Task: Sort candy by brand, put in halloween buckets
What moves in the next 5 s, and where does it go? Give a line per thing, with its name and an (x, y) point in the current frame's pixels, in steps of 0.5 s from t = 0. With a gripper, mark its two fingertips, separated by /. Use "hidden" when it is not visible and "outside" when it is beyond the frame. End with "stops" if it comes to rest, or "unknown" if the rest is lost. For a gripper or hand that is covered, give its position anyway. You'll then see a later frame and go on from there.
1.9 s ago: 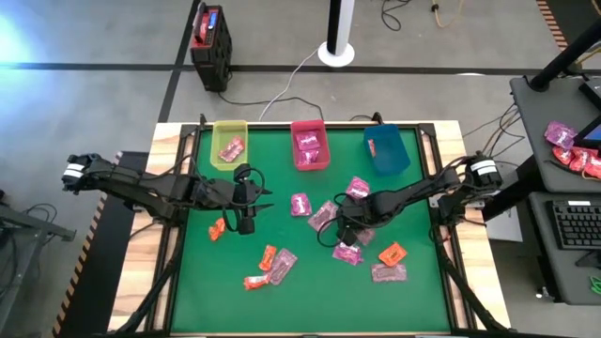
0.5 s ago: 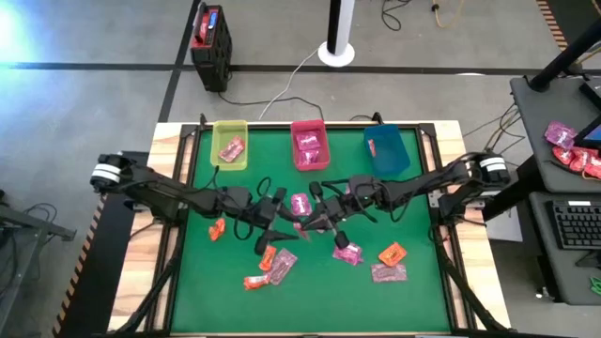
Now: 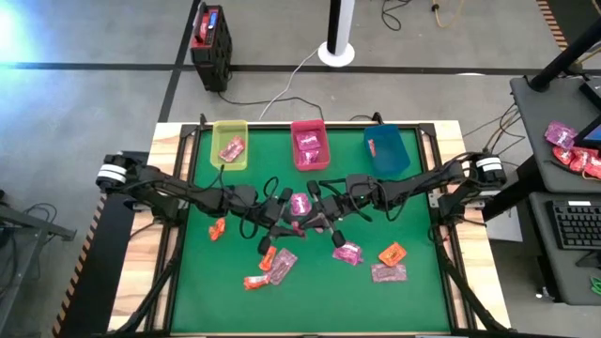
long pale pink candy packet: (299, 228) (294, 219) (269, 186) (244, 152) (233, 140) stops
square magenta candy packet: (347, 252) (347, 252) (347, 252) (347, 252) (347, 252) (347, 252) (347, 252) (347, 252) (347, 252) (345, 251) (339, 242)
robot's left gripper: (305, 232)/(304, 235) (299, 223)/(299, 224) (246, 145)/(246, 145) (229, 139)/(229, 140) (229, 142)/(230, 143) (227, 138)/(234, 142) (247, 144)/(253, 151) (266, 172)/(268, 182) (271, 176)/(274, 186) stops
robot's right gripper: (297, 225)/(297, 225) (298, 209)/(296, 201) (301, 196)/(302, 186) (301, 198)/(302, 187) (301, 199)/(303, 189) (308, 201)/(310, 192) (345, 232)/(349, 223) (348, 249)/(351, 239) (346, 250)/(349, 241) (345, 247)/(346, 246) (341, 238)/(341, 238)

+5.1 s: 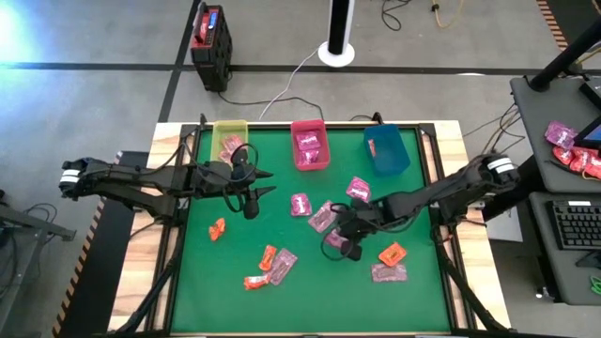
square magenta candy packet: (338, 239) (314, 204) (314, 151) (309, 138) (313, 148) stops
robot's left gripper: (273, 176)/(276, 186) (274, 176)/(276, 186) (274, 176)/(276, 186) (273, 176)/(276, 186) (270, 180)/(273, 189) (263, 208)/(265, 217) (264, 205)/(266, 214) (264, 203)/(266, 213) stops
robot's right gripper: (339, 235)/(339, 235) (315, 198)/(315, 198) (321, 139)/(321, 139) (315, 135)/(316, 135) (316, 144)/(320, 141) (343, 184)/(347, 179) (387, 239)/(392, 235) (400, 253)/(404, 248) (398, 254)/(401, 250) (399, 253)/(399, 253) (383, 230)/(384, 229)

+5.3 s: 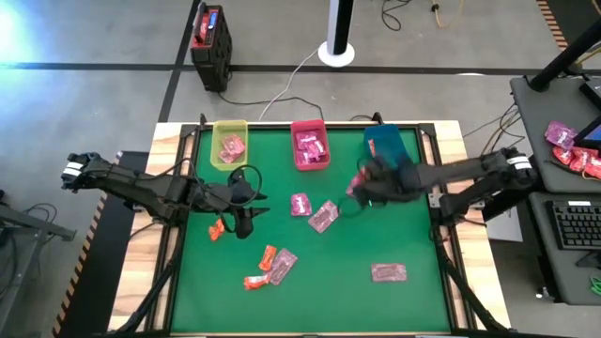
robot's left gripper: (267, 199)/(269, 209) (267, 199)/(269, 209) (267, 199)/(269, 209) (244, 218)/(248, 225) (216, 222)/(223, 228) (215, 222)/(221, 229) (220, 225)/(220, 226) (248, 220)/(248, 220) (244, 218)/(245, 220) (240, 213)/(246, 224) (237, 212)/(242, 222)
robot's right gripper: (373, 170)/(373, 170) (395, 133)/(397, 133) (387, 134)/(396, 131) (361, 154)/(370, 149) (353, 163)/(361, 158) (352, 169)/(360, 163) (350, 168)/(359, 163) (337, 177)/(344, 170) (329, 188)/(334, 181) stops

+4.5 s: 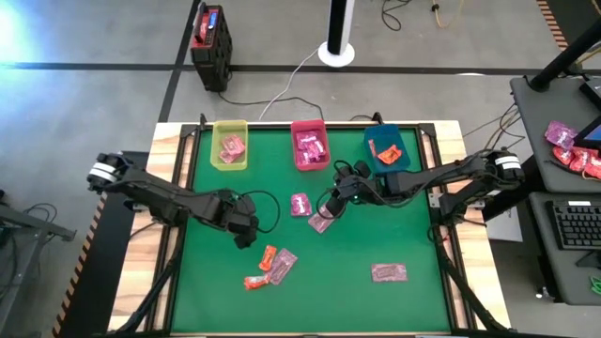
robot's left gripper: (240, 213)/(246, 224) (237, 212)/(242, 222) (238, 217)/(239, 220) (262, 209)/(262, 209) (291, 207)/(291, 207) (291, 236)/(291, 236) (295, 237)/(295, 237) (299, 235)/(299, 235) (300, 235)/(300, 235) (293, 214)/(293, 226) (284, 203)/(285, 215)
robot's right gripper: (328, 188)/(333, 180) (326, 188)/(332, 180) (327, 188)/(333, 180) (325, 189)/(331, 181) (301, 212)/(304, 200) (303, 222)/(304, 211) (302, 235)/(301, 225) (303, 239)/(301, 229) (302, 234)/(302, 233) (311, 213)/(311, 213) (372, 142)/(372, 142)

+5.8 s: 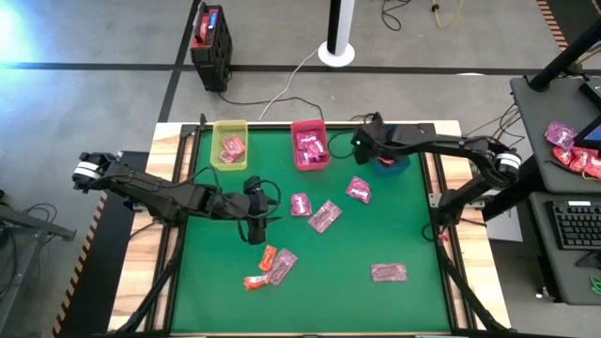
square magenta candy packet: (300, 204) (300, 204) (300, 204) hidden (295, 190) (298, 177) (303, 155) (305, 148) stops
robot's left gripper: (280, 204)/(281, 217) (265, 188)/(269, 200) (265, 188)/(269, 199) (264, 188)/(269, 200) (266, 189)/(270, 200) (267, 199)/(271, 211) (266, 205)/(269, 217) (257, 239)/(258, 250) (253, 256)/(256, 266) (267, 258)/(271, 268) (267, 249)/(272, 258)
robot's right gripper: (373, 144)/(381, 141) (323, 190)/(325, 181) (299, 216)/(300, 207) (296, 213)/(297, 206) (297, 210)/(297, 210) (301, 158)/(301, 158) (307, 141)/(310, 137) (304, 165)/(308, 158) (317, 202)/(319, 193) (334, 218)/(335, 208) (331, 217)/(331, 207)

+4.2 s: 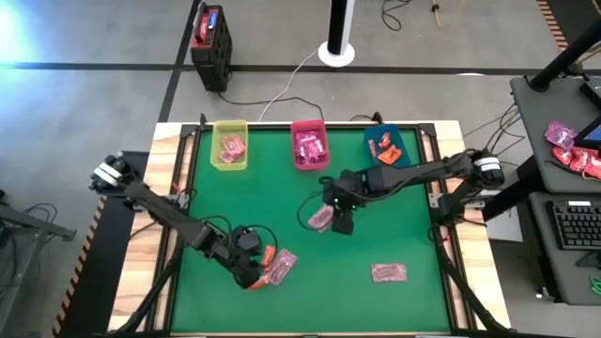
narrow orange and white candy: (268, 257) (268, 252) (269, 248) (269, 247) (270, 244) (270, 235) (278, 229) (284, 225) (285, 224) hidden hidden
robot's left gripper: (261, 256)/(264, 266) (269, 254)/(273, 264) (267, 248)/(272, 257) (268, 247)/(271, 255) (269, 246)/(269, 247) (267, 237)/(267, 237) (274, 230)/(274, 230) (282, 225)/(282, 226) (283, 225)/(283, 226) (281, 213)/(282, 222) (281, 210)/(284, 224)
robot's right gripper: (333, 212)/(335, 203) (334, 218)/(335, 208) (325, 217)/(325, 207) (322, 217)/(322, 206) (327, 220)/(328, 210) (319, 223)/(320, 214) (295, 228)/(295, 218) (291, 228)/(291, 218) (291, 224)/(291, 222) (301, 204)/(301, 204) (376, 146)/(376, 146)

